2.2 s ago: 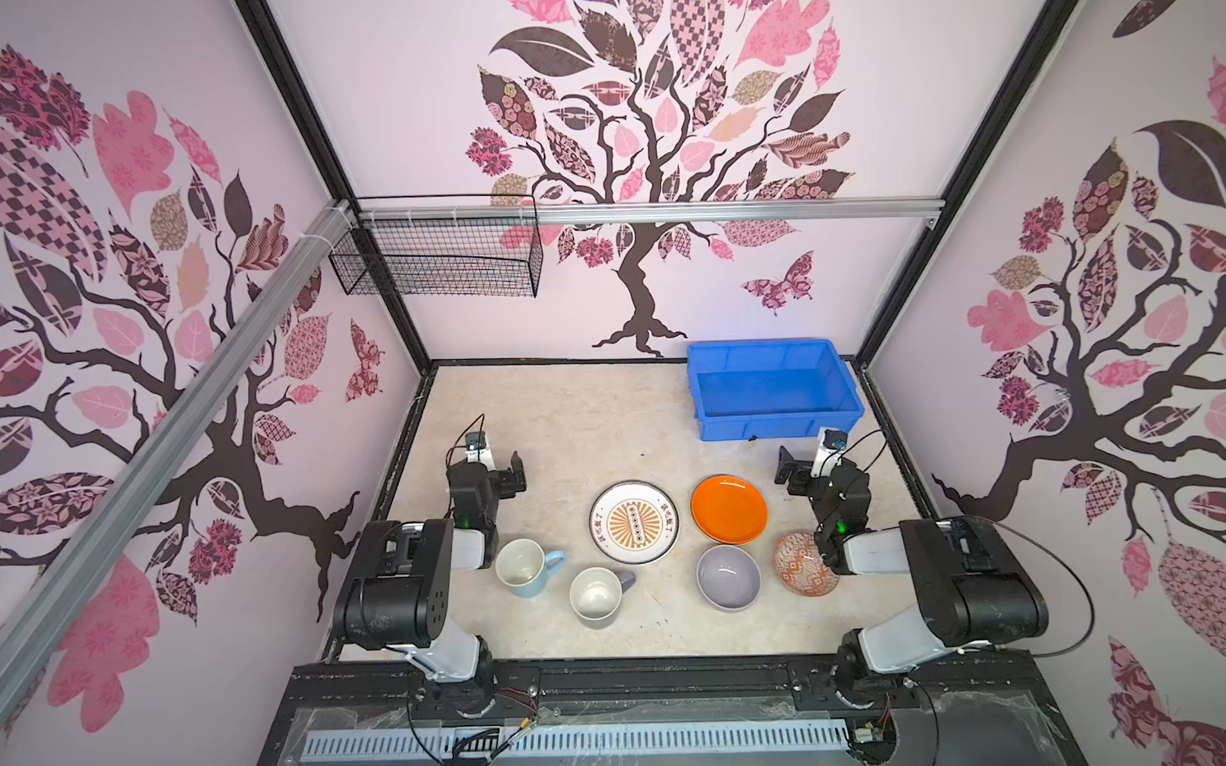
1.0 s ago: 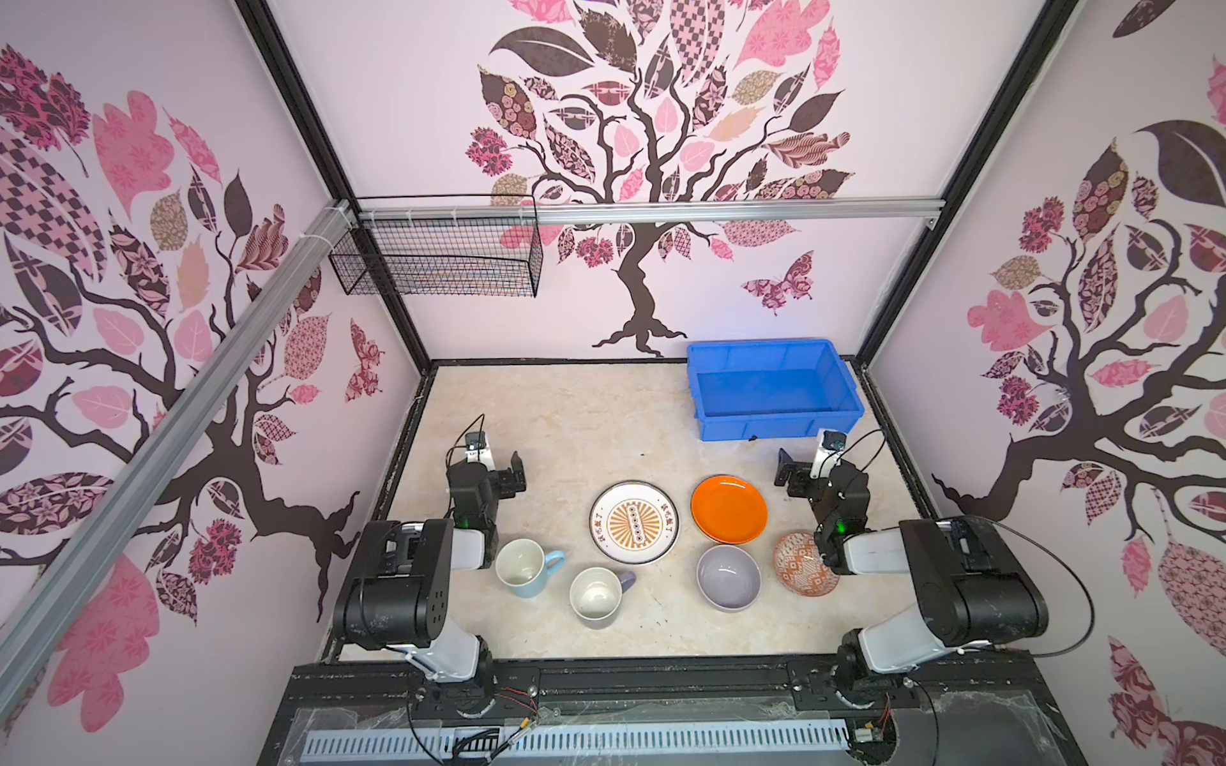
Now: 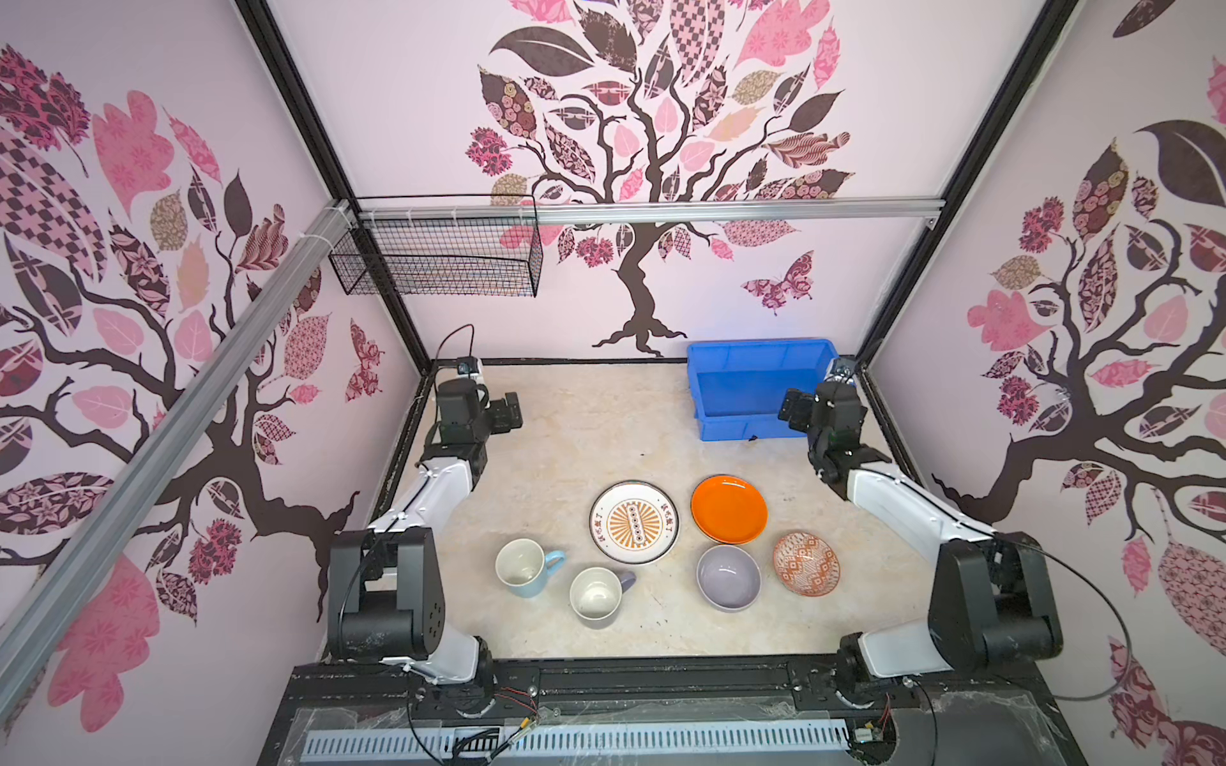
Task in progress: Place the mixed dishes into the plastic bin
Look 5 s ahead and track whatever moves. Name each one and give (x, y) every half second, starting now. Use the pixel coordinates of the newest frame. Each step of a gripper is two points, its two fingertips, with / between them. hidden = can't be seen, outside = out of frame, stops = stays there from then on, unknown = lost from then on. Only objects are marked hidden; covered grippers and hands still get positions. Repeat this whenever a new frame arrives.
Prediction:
blue plastic bin: (772, 389) (772, 389) (772, 389) (765, 390) (728, 400) (680, 416) stops
left gripper: (513, 394)/(511, 402) (555, 379)/(555, 394) (586, 396)/(588, 417) (569, 428)/(569, 449) (562, 441)/(562, 462) (564, 444)/(564, 463) (591, 420)/(591, 439) (627, 434)/(624, 454) (664, 462)/(657, 482) (652, 476)/(647, 496) (611, 471)/(609, 493)
right gripper: (787, 393)/(784, 404) (757, 369)/(754, 384) (720, 373)/(719, 391) (676, 394)/(678, 412) (623, 403)/(625, 422) (625, 409)/(626, 428) (751, 394)/(751, 412) (762, 447)/(762, 466) (766, 483)/(766, 504) (744, 478)/(744, 498) (714, 470)/(714, 488)

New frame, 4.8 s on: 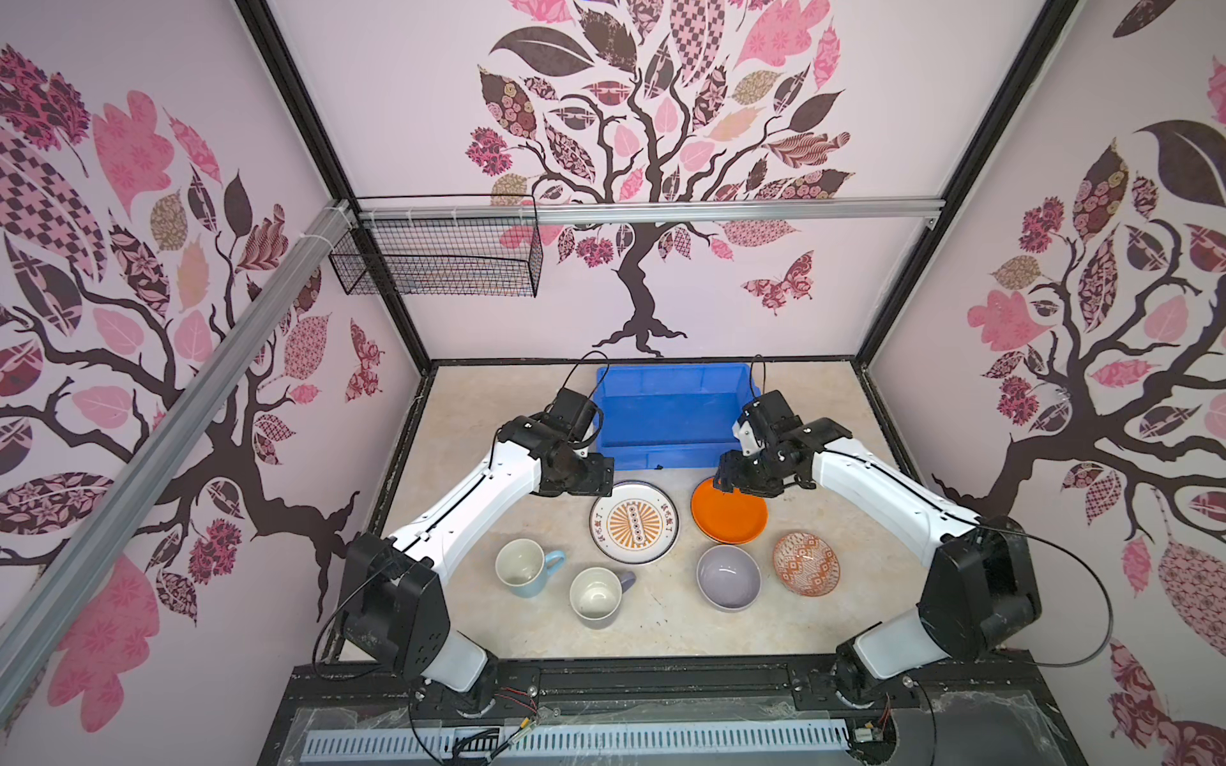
left gripper: (611, 471)/(609, 492) (611, 471)/(609, 494) (609, 488)/(607, 509) (605, 496)/(602, 514) (601, 504)/(597, 518) (598, 503)/(593, 516) (598, 501)/(592, 514) (598, 500)/(592, 513) (597, 500)/(592, 511) (594, 497)/(588, 510) (596, 508)/(590, 525)
right gripper: (718, 469)/(718, 488) (707, 471)/(707, 488) (701, 483)/(703, 502) (689, 490)/(691, 508) (677, 498)/(679, 514) (670, 499)/(674, 514) (666, 499)/(671, 514) (666, 499)/(671, 515) (669, 498)/(673, 514) (672, 504)/(676, 519) (667, 510)/(672, 525)

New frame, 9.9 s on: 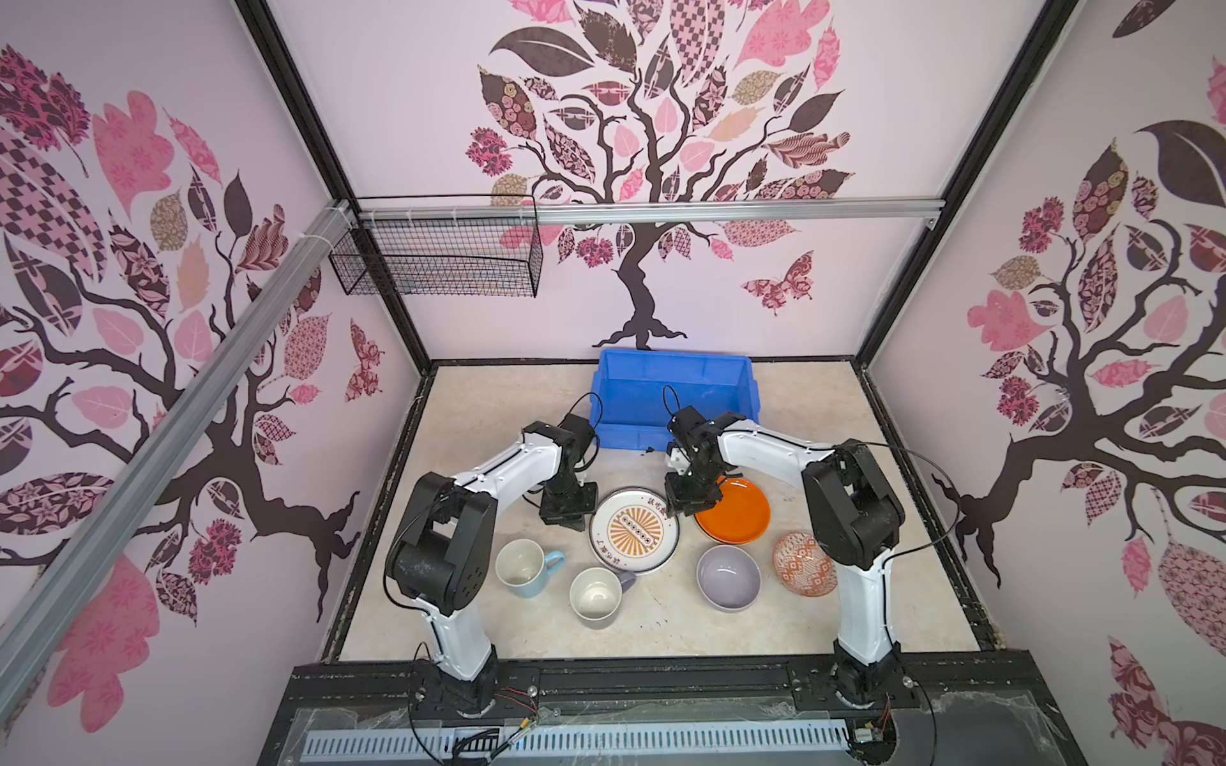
white plate with orange sunburst: (636, 529) (641, 525) (642, 521) (647, 509) (644, 478) (651, 394) (659, 387) (653, 395) (646, 402) stops
left gripper: (590, 513)/(582, 529) (602, 513)/(594, 530) (603, 513)/(596, 530) (592, 498)/(584, 512) (588, 450)/(586, 465) (588, 439)/(586, 454) (584, 433)/(582, 448) (582, 436)/(580, 452) (580, 441)/(579, 456) (580, 457)/(578, 472) (581, 484)/(579, 500)
right gripper: (669, 502)/(674, 513) (669, 502)/(674, 512) (672, 493)/(676, 503) (677, 481)/(681, 490) (678, 456)/(682, 463) (690, 385)/(693, 391) (693, 377)/(697, 383) (685, 387)/(689, 393) (675, 394)/(681, 401) (678, 393)/(685, 403) (682, 421)/(688, 434)

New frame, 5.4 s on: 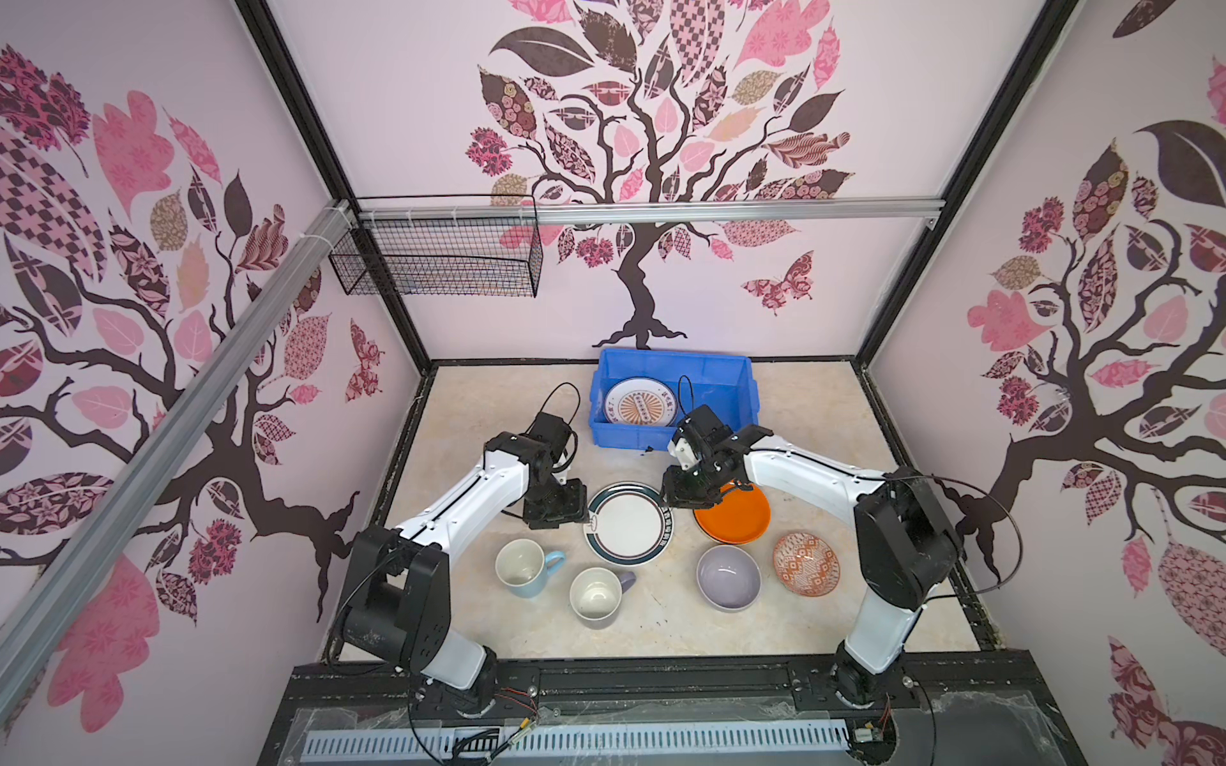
white plate with dark green rim: (628, 523) (628, 523) (627, 523) (625, 523) (624, 521) (621, 518) (631, 496) (646, 420) (670, 377) (660, 389) (649, 400)
left gripper: (586, 504)/(584, 521) (589, 510)/(585, 526) (587, 515)/(583, 529) (587, 517)/(582, 530) (589, 517)/(583, 530) (590, 517)/(584, 530) (599, 476)/(595, 491) (594, 442)/(592, 459) (588, 427)/(586, 444) stops
right gripper: (663, 488)/(665, 506) (669, 502)/(669, 519) (666, 510)/(666, 527) (662, 516)/(662, 531) (657, 517)/(657, 529) (651, 512)/(652, 521) (660, 491)/(662, 499) (675, 422)/(679, 428) (693, 383)/(697, 389) (683, 390)/(687, 395) (672, 396)/(676, 402)

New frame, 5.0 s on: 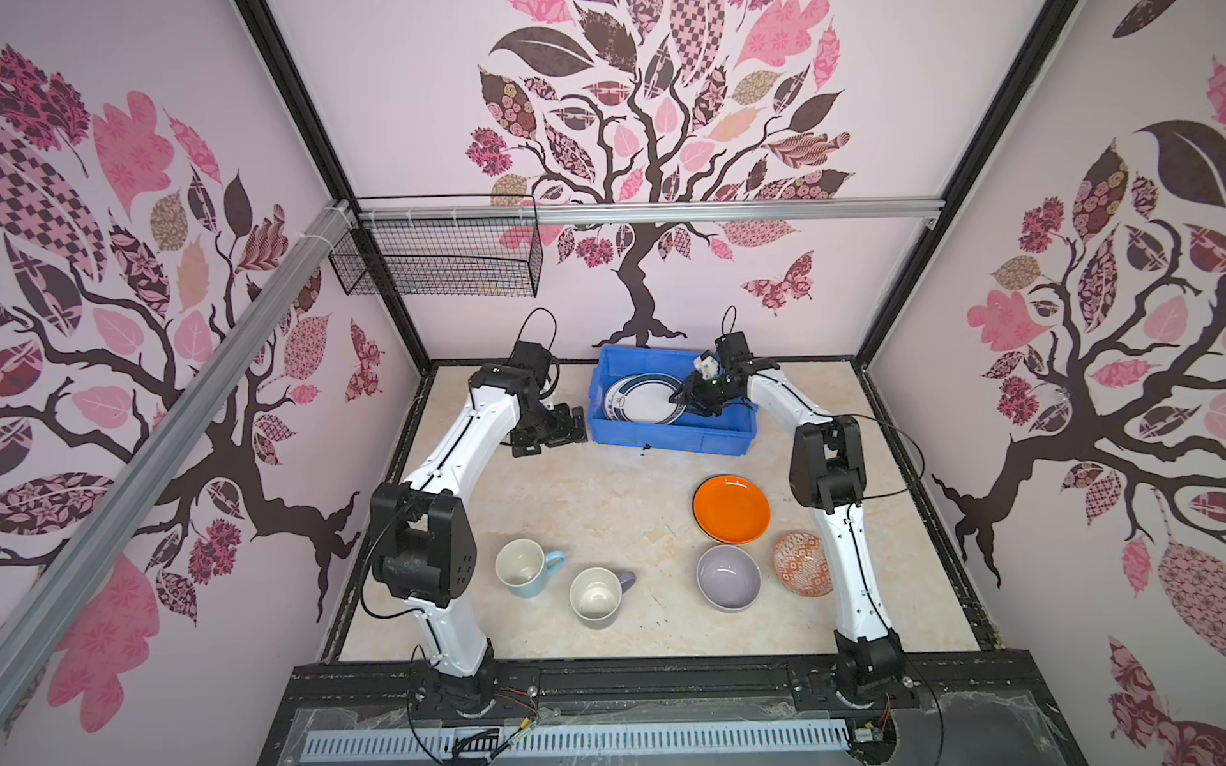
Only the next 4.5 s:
blue plastic bin: (672, 400) (672, 400) (672, 400) (672, 400) (672, 400) (672, 400) (671, 399) (662, 403) (647, 414) (633, 430)
white plate with orange sunburst: (638, 404) (638, 404) (638, 404) (638, 404) (638, 404) (638, 404) (637, 404) (627, 409) (613, 420) (599, 435)
white plate with dark green rim: (649, 400) (644, 400) (640, 400) (640, 400) (640, 400) (640, 400) (639, 400) (629, 406) (615, 418) (601, 434)
left gripper: (584, 425)/(582, 442) (583, 433)/(581, 449) (582, 439)/(580, 455) (590, 437)/(588, 453) (598, 401)/(595, 416) (607, 388)/(599, 402) (608, 401)/(594, 412) (598, 414)/(582, 424) (586, 425)/(570, 437) (575, 439)/(558, 451)
right gripper: (672, 396)/(676, 402) (666, 400)/(670, 412) (668, 400)/(672, 417) (699, 409)/(702, 425) (734, 423)/(736, 440) (744, 421)/(749, 437) (739, 409)/(748, 424) (729, 414)/(741, 428) (715, 428)/(728, 442) (702, 442)/(714, 455)

